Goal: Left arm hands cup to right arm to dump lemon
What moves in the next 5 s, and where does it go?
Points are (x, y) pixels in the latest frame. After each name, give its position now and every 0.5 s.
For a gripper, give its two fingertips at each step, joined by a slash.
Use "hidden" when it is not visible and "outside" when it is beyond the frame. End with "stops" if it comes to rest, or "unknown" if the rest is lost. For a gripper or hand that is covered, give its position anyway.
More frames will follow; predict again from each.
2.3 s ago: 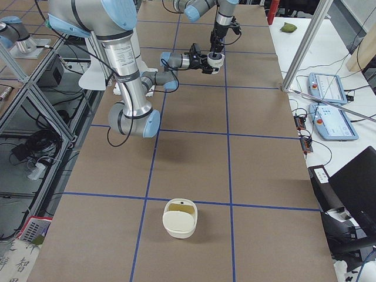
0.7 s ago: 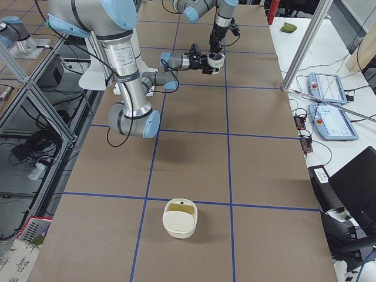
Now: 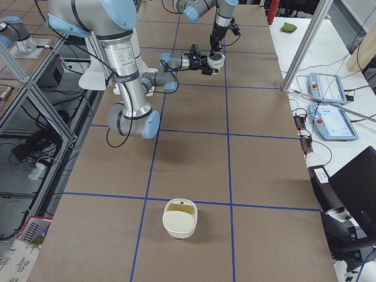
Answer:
white mug: (216, 62) (218, 61) (220, 59) (226, 54) (232, 46) (238, 37) (235, 31) (227, 29) (219, 28) (213, 28) (210, 28)
robot's left gripper: (211, 59)/(211, 59) (211, 58)/(211, 59) (214, 56)/(215, 56) (221, 50)/(222, 50) (230, 43)/(230, 44) (235, 34)/(235, 34) (231, 26)/(231, 26) (222, 25)/(222, 26) (215, 25)/(215, 25) (210, 25)/(210, 25) (208, 24)/(208, 25)
robot's right gripper: (215, 62)/(218, 71) (214, 62)/(218, 71) (213, 60)/(216, 70) (212, 60)/(215, 70) (215, 60)/(218, 70) (227, 69)/(232, 79) (241, 84)/(246, 93) (243, 100)/(248, 111) (240, 113)/(244, 127) (225, 127)/(227, 143) (213, 140)/(217, 156)

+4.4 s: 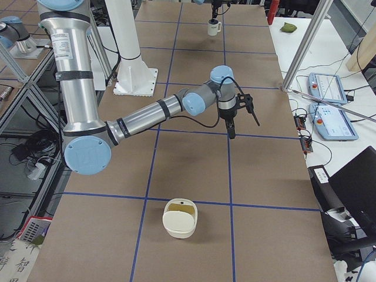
white mug: (213, 28) (211, 28) (209, 29) (207, 30) stops
robot's left gripper: (211, 25)/(211, 25) (208, 24)/(208, 24) (206, 27)/(206, 28) (204, 29)/(204, 29) (203, 29)/(203, 29) (203, 26)/(203, 29) (206, 17)/(205, 22) (211, 9)/(210, 14) (212, 6)/(211, 11) (213, 2)/(213, 6) outside/(213, 3)
robot's right gripper: (229, 124)/(232, 138) (214, 139)/(218, 155) (212, 141)/(215, 157) (211, 140)/(215, 156) (211, 139)/(215, 155) (212, 138)/(215, 154) (213, 140)/(216, 157) (210, 152)/(214, 169) (203, 163)/(207, 182) (199, 168)/(201, 187) (198, 168)/(201, 188)

